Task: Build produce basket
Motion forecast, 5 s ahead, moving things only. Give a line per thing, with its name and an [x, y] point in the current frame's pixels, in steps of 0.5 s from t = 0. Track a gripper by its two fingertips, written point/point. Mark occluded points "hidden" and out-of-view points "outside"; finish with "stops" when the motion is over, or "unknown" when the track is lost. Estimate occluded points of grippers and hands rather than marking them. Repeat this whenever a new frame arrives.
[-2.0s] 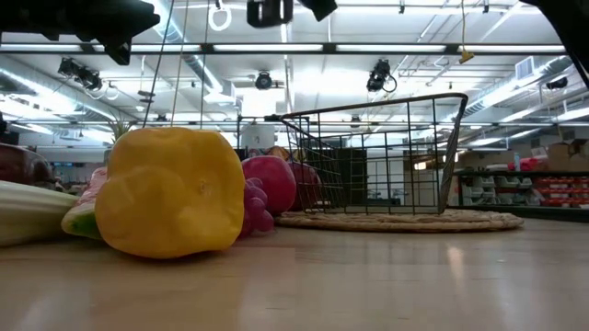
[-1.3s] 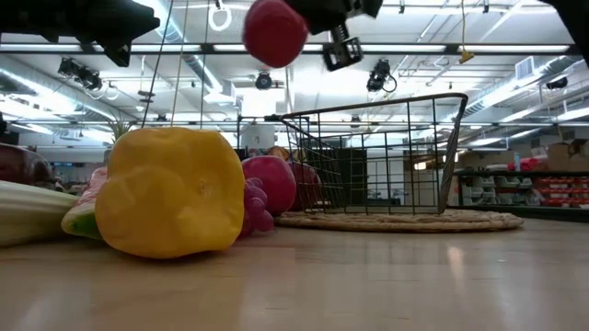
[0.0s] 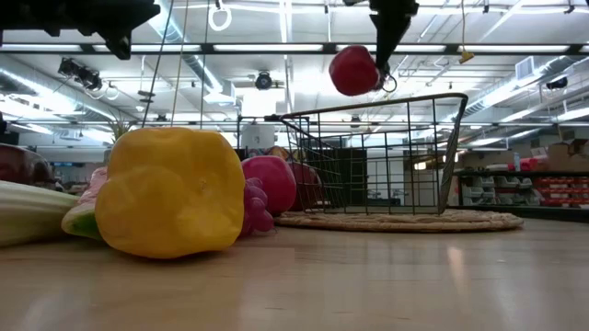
red apple: [354, 71] [358, 88] [369, 134] [375, 157] [396, 171] [410, 180] stops
robot's left gripper: [160, 9]/outside outside outside outside outside outside outside [159, 5]/outside [149, 3]/outside outside [136, 6]/outside
robot's right gripper: [379, 68]/[379, 68] [384, 87]/[384, 87] [400, 133]/[400, 133] [394, 142]/[394, 142] [416, 157]/[416, 157] [428, 163]/[428, 163] [400, 138]/[404, 139] [321, 82]/[329, 93] [247, 12]/[254, 32] outside/[196, 16] [179, 61]/[193, 81]

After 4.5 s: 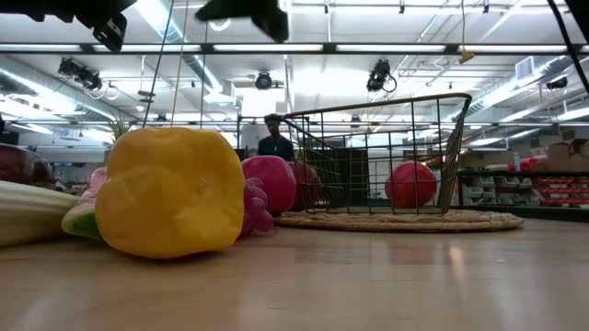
yellow bell pepper: [170, 192] [172, 192] [174, 192] [176, 191] [177, 192] [178, 192] [178, 188] [178, 184] [179, 180] [207, 100] [236, 21]
robot's right gripper: outside/[196, 16] [179, 61]/[193, 81] [136, 87]/[153, 107] [196, 81]/[204, 100] [140, 23]/[169, 63] [119, 48]/[177, 104] [133, 101]/[190, 138] [172, 216]/[217, 215] [166, 198]/[205, 212] [203, 130]/[228, 154] [247, 28]/[256, 56]

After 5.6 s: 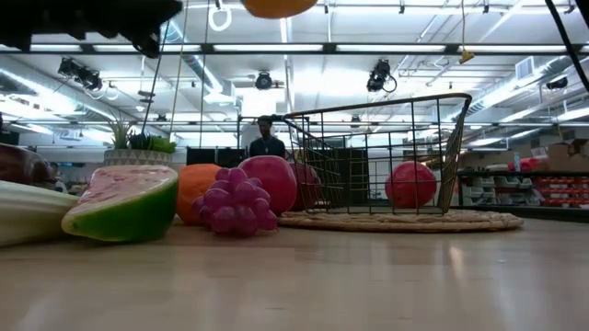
yellow bell pepper: [279, 0] [283, 3] [317, 15] [339, 7] [324, 11] [317, 9] [320, 11] [329, 8] [319, 13] [321, 13] [323, 7]
robot's left gripper: [184, 9]/outside [212, 21]/[205, 13] [214, 15]/[206, 5] [227, 1]/outside [230, 11]/outside outside [237, 22]/[232, 10] [238, 18]/[232, 5] [250, 34]/[244, 7] [292, 36]/outside [298, 21]/outside
robot's right gripper: outside/[287, 7] [289, 2]/[292, 25] [318, 8]/[321, 37] outside/[343, 36] outside/[316, 30] outside/[316, 20] [315, 15]/[324, 25] [325, 30]/[337, 14] [315, 48]/[327, 10] [316, 49]/[328, 9] [319, 41]/[331, 2]

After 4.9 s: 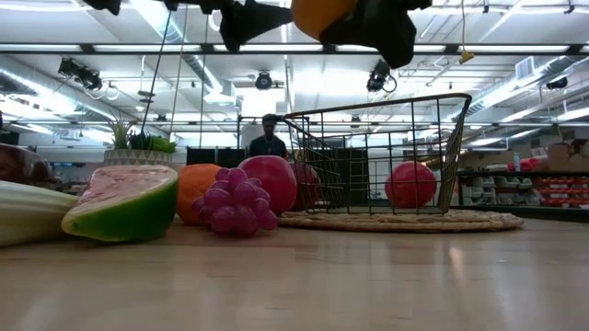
yellow bell pepper: [327, 8] [308, 3] [297, 5] [292, 6] [292, 5] [294, 0] [298, 0] hidden hidden [251, 0] hidden
robot's left gripper: [297, 14]/outside [305, 17]/outside [305, 17]/outside [305, 15]/outside [305, 15]/outside outside outside outside outside outside outside
robot's right gripper: [322, 41]/[334, 1] [306, 33]/outside [291, 37]/[305, 4] [287, 36]/[301, 3] [285, 39]/[303, 0] [309, 29]/outside outside outside outside/[291, 9] outside outside

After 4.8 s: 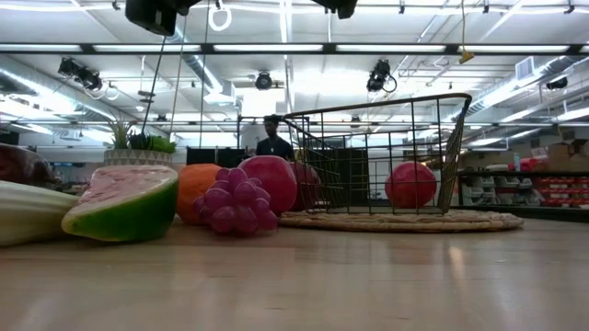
yellow bell pepper: hidden hidden hidden hidden hidden hidden hidden [281, 0] [308, 13] [321, 45] [336, 91]
robot's right gripper: outside outside outside outside outside outside outside outside [302, 5]/outside [311, 35]/[336, 21] [322, 108]/[340, 101]

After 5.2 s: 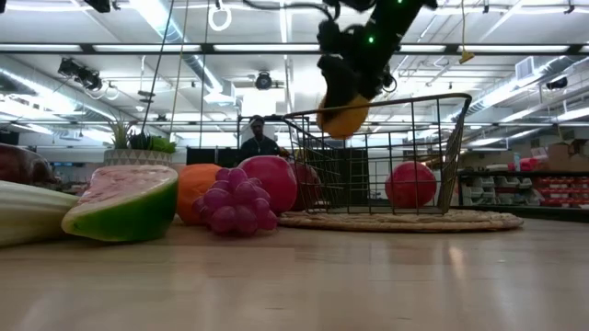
yellow bell pepper: [343, 113] [362, 163] [354, 182] [359, 185] stops
robot's left gripper: outside outside outside outside outside outside [135, 19]/outside [33, 96]/outside outside outside outside
robot's right gripper: [324, 121]/[342, 119] [346, 172]/[363, 168] [343, 194]/[355, 186] [347, 194]/[360, 185] [340, 144]/[356, 140] [293, 95]/[314, 98] [309, 47]/[326, 52] [320, 23]/[335, 26] [318, 21]/[333, 26] [313, 16]/[329, 21] [310, 14]/[327, 21]

